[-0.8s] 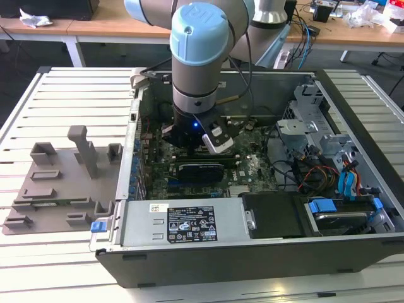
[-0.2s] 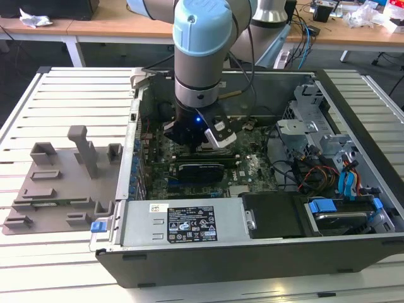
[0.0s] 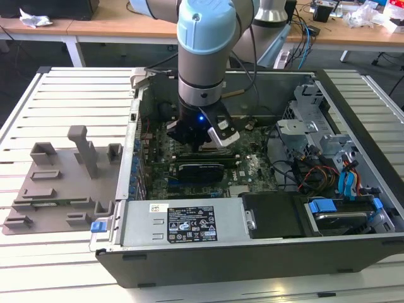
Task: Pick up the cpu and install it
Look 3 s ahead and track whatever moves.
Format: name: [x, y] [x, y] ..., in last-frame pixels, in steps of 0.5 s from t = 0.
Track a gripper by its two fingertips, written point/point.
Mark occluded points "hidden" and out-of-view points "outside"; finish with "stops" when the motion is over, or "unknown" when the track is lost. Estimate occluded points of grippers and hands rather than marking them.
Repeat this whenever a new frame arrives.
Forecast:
gripper: [194, 150]/[194, 151] [199, 149]/[199, 149] [204, 148]/[204, 148] [208, 145]/[207, 145] [211, 144]/[210, 144] [213, 142]/[212, 142] [214, 132]/[214, 132]

